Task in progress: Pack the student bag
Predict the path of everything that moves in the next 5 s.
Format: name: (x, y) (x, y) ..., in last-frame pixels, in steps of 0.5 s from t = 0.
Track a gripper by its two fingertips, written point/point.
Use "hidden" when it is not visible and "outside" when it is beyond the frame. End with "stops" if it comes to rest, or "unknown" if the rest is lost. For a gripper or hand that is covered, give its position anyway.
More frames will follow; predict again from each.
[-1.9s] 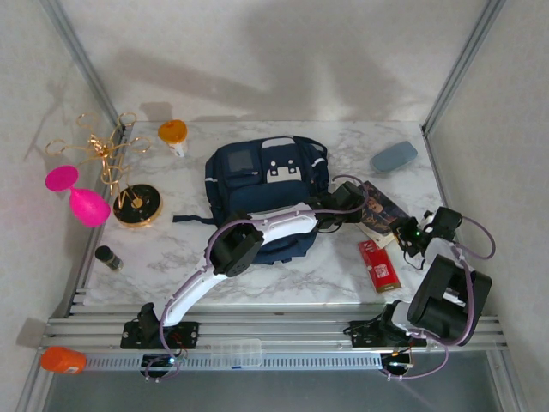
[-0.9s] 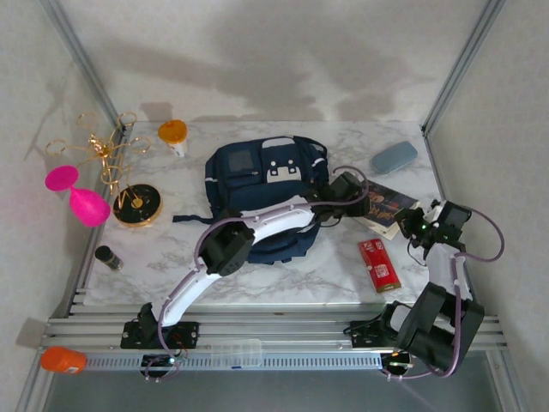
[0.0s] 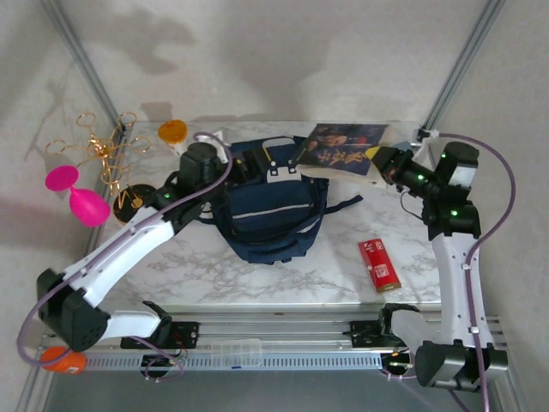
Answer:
dark illustrated book: (341, 153) (271, 192) (281, 202) (283, 205) (284, 205) (284, 204) (283, 196) (278, 176) (277, 159) (276, 156) (272, 149)
left gripper: (269, 170)/(264, 149) (218, 170)/(216, 154) (245, 183)/(243, 169) (254, 193)/(252, 181) (259, 201)/(257, 191) (263, 208)/(261, 199) (263, 201)/(261, 193) (261, 182)/(260, 175) (260, 164)/(260, 158) (263, 155)/(264, 150) (262, 149)/(263, 144)
right gripper: (365, 152)/(368, 158) (299, 185)/(301, 190) (314, 184)/(319, 196) (312, 189)/(319, 202) (307, 195)/(315, 207) (306, 200)/(312, 210) (307, 194)/(309, 200) (301, 174)/(302, 180) (304, 158)/(305, 164) (307, 155)/(308, 161) (312, 154)/(314, 162)

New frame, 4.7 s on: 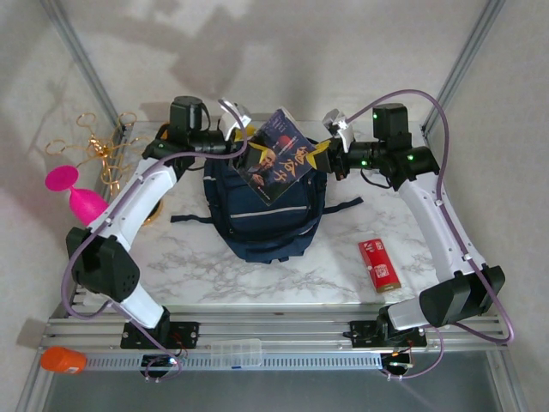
dark illustrated book: (274, 157) (271, 144) (267, 131) (287, 140) (298, 146) (308, 155) (341, 168) (367, 179) (365, 182) (342, 197) (287, 197)
left gripper: (265, 153)/(266, 148) (260, 147)/(260, 141) (255, 140)/(255, 134) (274, 147)/(274, 142) (284, 153)/(285, 148) (285, 172)/(284, 168) (291, 215)/(287, 212) (295, 247)/(289, 245) (295, 223)/(292, 222) (317, 161)/(314, 158) (321, 161)/(318, 159)
right gripper: (306, 155)/(308, 161) (316, 154)/(317, 162) (326, 152)/(327, 163) (317, 164)/(318, 171) (307, 166)/(309, 172) (321, 172)/(323, 178) (350, 185)/(353, 190) (374, 195)/(376, 200) (370, 199)/(373, 204) (348, 209)/(351, 214) (297, 197)/(299, 202)

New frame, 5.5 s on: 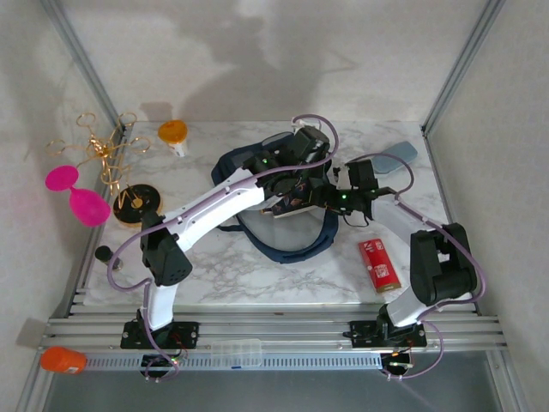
left gripper: (322, 161)/(319, 158) (323, 163)/(321, 160) (293, 178)/(291, 175) (255, 197)/(253, 193) (241, 207)/(240, 203) (245, 211)/(243, 207) (250, 216)/(248, 212) (256, 221)/(254, 216) (253, 224)/(251, 219) (253, 225)/(251, 221) (257, 225)/(255, 221)
right gripper: (307, 191)/(309, 198) (299, 191)/(301, 198) (302, 203)/(303, 211) (308, 218)/(308, 227) (316, 210)/(316, 219) (324, 186)/(324, 195) (317, 182)/(318, 192) (269, 226)/(270, 238) (258, 231)/(258, 241) stops

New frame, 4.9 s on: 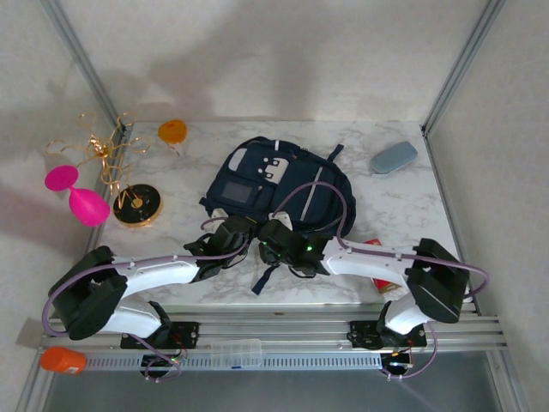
navy blue backpack: (280, 191) (280, 190) (278, 188) (276, 186) (281, 186) (281, 185) (278, 183) (275, 182) (272, 183) (268, 185) (264, 186)
left gripper: (257, 226)/(256, 221) (255, 223)/(253, 219) (248, 215)/(245, 210) (238, 205)/(236, 201) (247, 220)/(252, 206) (249, 219)/(255, 205) (247, 209)/(248, 199) (244, 199)/(242, 193) (237, 203)/(235, 198) (228, 210)/(228, 205) (220, 218)/(220, 213)
right gripper: (261, 233)/(260, 243) (250, 224)/(250, 231) (265, 228)/(265, 234) (287, 234)/(287, 242) (276, 234)/(277, 241) (276, 233)/(276, 240) (282, 232)/(283, 238) (288, 231)/(289, 236) (290, 229)/(290, 235) stops

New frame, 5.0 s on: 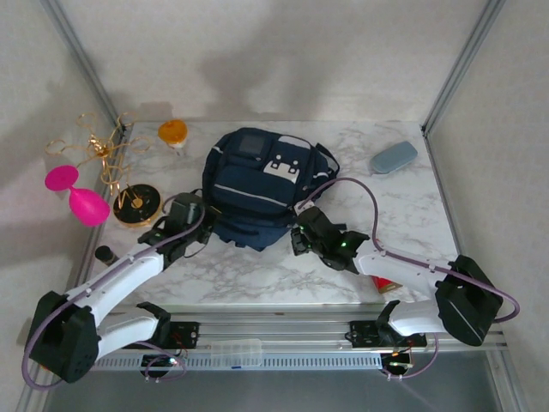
navy blue backpack: (264, 186) (260, 186) (256, 185) (256, 185) (255, 185) (251, 184) (247, 184) stops
left gripper: (220, 218)/(220, 213) (206, 215)/(206, 209) (208, 206)/(213, 192) (256, 227)/(258, 217) (252, 226)/(252, 222) (242, 225)/(242, 221) (234, 224)/(234, 220) (235, 224)/(235, 220) (235, 224)/(235, 220) stops
right gripper: (291, 226)/(292, 231) (287, 224)/(289, 229) (294, 214)/(296, 221) (285, 227)/(289, 239) (280, 228)/(283, 238) (279, 225)/(282, 233) (280, 224)/(282, 235) (270, 223)/(273, 233) (265, 222)/(267, 231) (271, 222)/(273, 229) (261, 229)/(264, 235)

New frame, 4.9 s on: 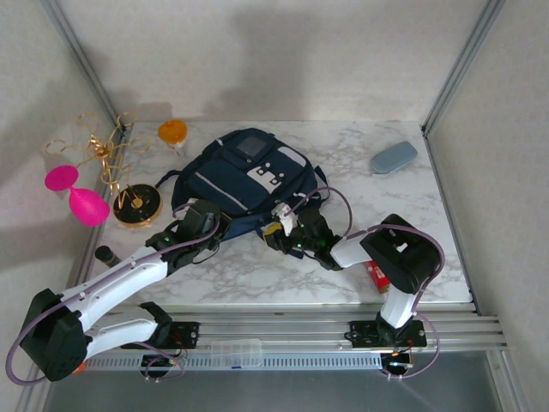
navy blue backpack: (244, 185) (244, 185) (244, 185) (245, 188) (244, 190) (243, 191) (241, 191) (239, 191) (236, 188) (238, 189) (256, 193)
left gripper: (231, 222)/(231, 218) (231, 221)/(231, 217) (231, 221)/(231, 217) (229, 224)/(229, 220) (219, 223)/(221, 212) (214, 220)/(215, 212) (213, 222)/(213, 217) (214, 225)/(214, 219) (214, 225)/(214, 220) (218, 224)/(218, 219) (226, 220)/(226, 215)
right gripper: (262, 230)/(265, 236) (256, 224)/(258, 230) (260, 221)/(262, 227) (281, 219)/(283, 225) (283, 208)/(283, 218) (272, 192)/(277, 202) (266, 189)/(272, 197) (260, 193)/(266, 199) (258, 195)/(264, 201) (265, 191)/(270, 198) (286, 196)/(290, 204)

